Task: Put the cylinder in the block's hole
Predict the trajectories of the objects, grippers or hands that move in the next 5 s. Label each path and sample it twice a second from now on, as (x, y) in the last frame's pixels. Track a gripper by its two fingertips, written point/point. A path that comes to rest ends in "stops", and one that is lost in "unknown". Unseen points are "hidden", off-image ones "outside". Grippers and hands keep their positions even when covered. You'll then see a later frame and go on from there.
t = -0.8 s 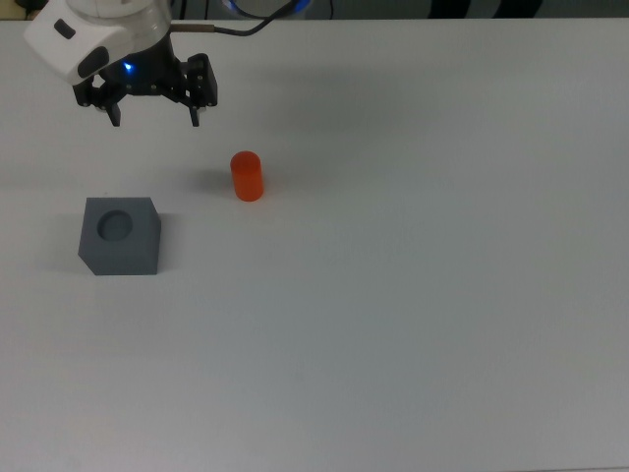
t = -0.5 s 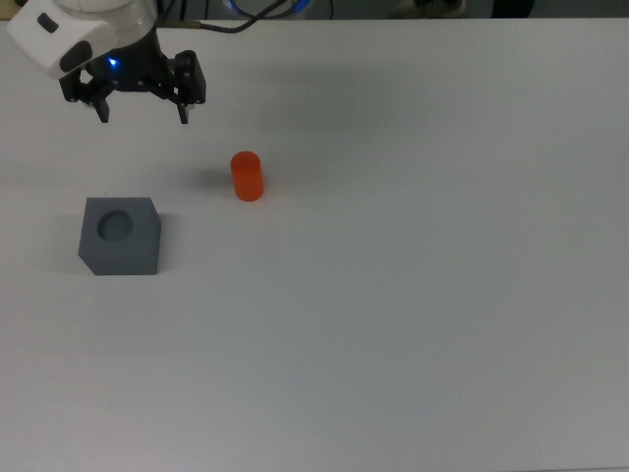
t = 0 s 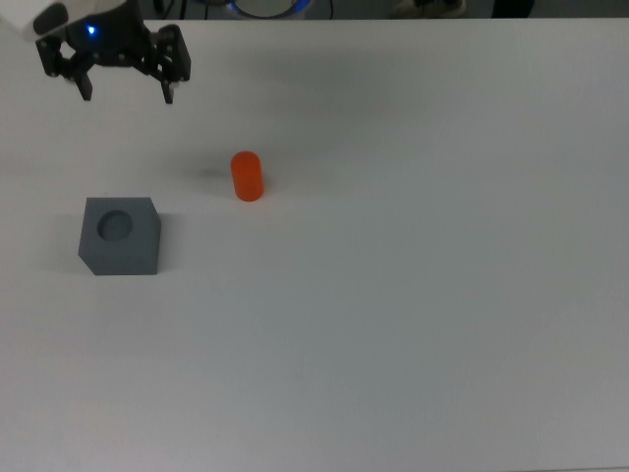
orange cylinder: (247, 176) (247, 176) (247, 176) (247, 176) (250, 177) (234, 183) (166, 190) (114, 198) (113, 208) (108, 210) (107, 212)
gripper: (92, 96)/(167, 99) (144, 53)/(214, 47) (198, 115)/(258, 102) (214, 155)/(269, 141) (231, 167)/(270, 156) (234, 172)/(263, 164) (135, 170)/(172, 170) (93, 183)/(128, 185) (93, 189)/(128, 192) (87, 191)/(122, 194) (58, 145)/(127, 150)

